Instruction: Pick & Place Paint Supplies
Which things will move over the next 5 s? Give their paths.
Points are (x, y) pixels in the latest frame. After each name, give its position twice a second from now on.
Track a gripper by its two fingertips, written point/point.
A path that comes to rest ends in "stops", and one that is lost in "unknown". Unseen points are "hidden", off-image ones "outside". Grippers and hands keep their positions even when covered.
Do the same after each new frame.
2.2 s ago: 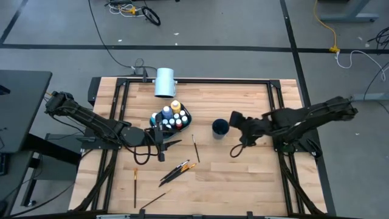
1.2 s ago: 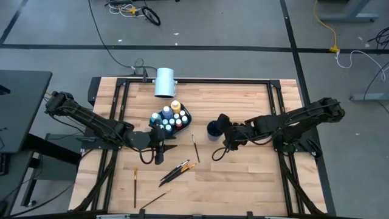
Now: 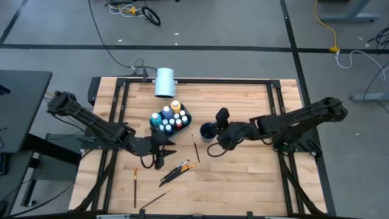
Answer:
robot's left gripper: (176, 144)/(177, 151) (175, 151)/(177, 158) (176, 152)/(177, 159) (178, 150)/(179, 157) (178, 149)/(179, 156) (181, 156)/(183, 161) (180, 166)/(180, 170) (146, 171)/(148, 174) (135, 166)/(139, 168) (131, 169)/(135, 170) (135, 170)/(136, 171)
robot's right gripper: (212, 130)/(210, 125) (208, 150)/(206, 144) (205, 154)/(203, 148) stops

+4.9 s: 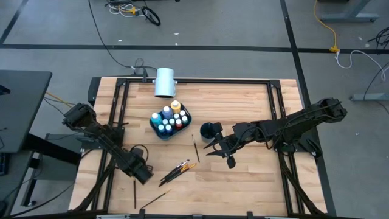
flat orange-bristled paintbrush: (134, 188) (130, 187) hidden (190, 141) (208, 128) (205, 124) (204, 127) stops
robot's left gripper: (133, 170)/(136, 171) (147, 165)/(147, 165) (177, 150)/(178, 150) (195, 122)/(195, 122) (214, 109)/(215, 110) (207, 111)/(207, 111) (204, 117)/(205, 118) (206, 125)/(207, 128) (199, 155)/(199, 156) (183, 177)/(183, 178) (180, 176)/(180, 176)
robot's right gripper: (206, 155)/(204, 149) (206, 155)/(204, 149) (206, 155)/(204, 149) (224, 150)/(222, 144) (227, 150)/(225, 145) (227, 150)/(225, 145) (223, 150)/(221, 144) stops

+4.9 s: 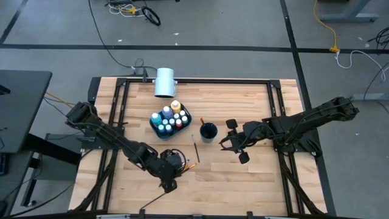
robot's left gripper: (180, 176)/(180, 176) (181, 173)/(181, 174) (184, 159)/(185, 161) (182, 156)/(182, 161) (182, 157)/(183, 161) (185, 160)/(185, 164) (182, 159)/(183, 163) (181, 156)/(182, 160) (184, 157)/(185, 162) (180, 157)/(181, 161) (180, 159)/(180, 159)

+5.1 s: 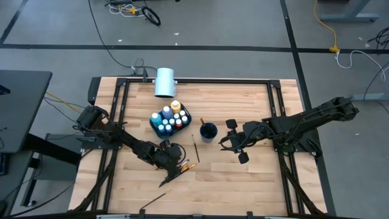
short black paintbrush: (173, 170) (173, 170) (173, 170) (173, 170) (173, 170) (173, 170) (173, 170) (173, 169) (181, 149) (191, 136) (195, 131)
robot's left gripper: (180, 158)/(180, 158) (181, 158)/(181, 158) (182, 156)/(183, 158) (182, 154)/(184, 160) (180, 154)/(181, 159) (181, 154)/(183, 159) (180, 157)/(181, 160) (180, 158)/(181, 160) (186, 146)/(186, 146) (198, 133)/(198, 133) (201, 132)/(201, 133)
robot's right gripper: (221, 150)/(219, 144) (221, 150)/(219, 144) (221, 150)/(219, 144) (220, 150)/(219, 144) (221, 150)/(219, 144) (221, 150)/(219, 144) (220, 150)/(218, 144) (220, 150)/(218, 144) (217, 148)/(215, 142) (213, 145)/(211, 139) (199, 141)/(199, 134)

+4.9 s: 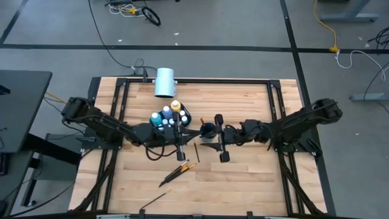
short black paintbrush: (194, 132) (196, 128) (198, 124) (199, 124) (199, 125) (204, 128) (207, 129) stops
robot's left gripper: (201, 132)/(201, 132) (202, 129)/(202, 129) (203, 124)/(203, 124) (202, 124)/(202, 124) (201, 124)/(202, 128) (200, 132)/(201, 136) (197, 150)/(197, 153) (191, 164)/(191, 167) (184, 161)/(185, 164) stops
robot's right gripper: (201, 144)/(200, 138) (198, 137)/(198, 130) (196, 130)/(196, 124) (194, 127)/(194, 126) (200, 126)/(200, 125) (204, 128)/(204, 127) (203, 133)/(203, 131) (203, 135)/(203, 130) (201, 160)/(199, 152) (198, 175)/(195, 168) (196, 168)/(194, 160)

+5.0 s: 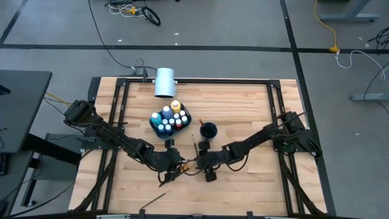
long orange-tipped paintbrush: (178, 175) (178, 174) (181, 174) (187, 172) (199, 153) (209, 133) (217, 123) (217, 125) (218, 127) (216, 128) (215, 130)
robot's left gripper: (185, 160)/(185, 163) (185, 160)/(185, 163) (185, 160)/(185, 163) (185, 160)/(185, 163) (185, 158)/(185, 161) (185, 157)/(185, 160) (185, 157)/(186, 159) (186, 152)/(187, 155) stops
robot's right gripper: (196, 168)/(194, 160) (196, 168)/(195, 161) (197, 166)/(197, 165) (199, 167)/(199, 167) (212, 146)/(212, 146) (224, 127)/(224, 127) (233, 117)/(233, 117) (229, 122)/(229, 122) (226, 120)/(226, 120) (226, 120)/(226, 120) (223, 125)/(223, 125)

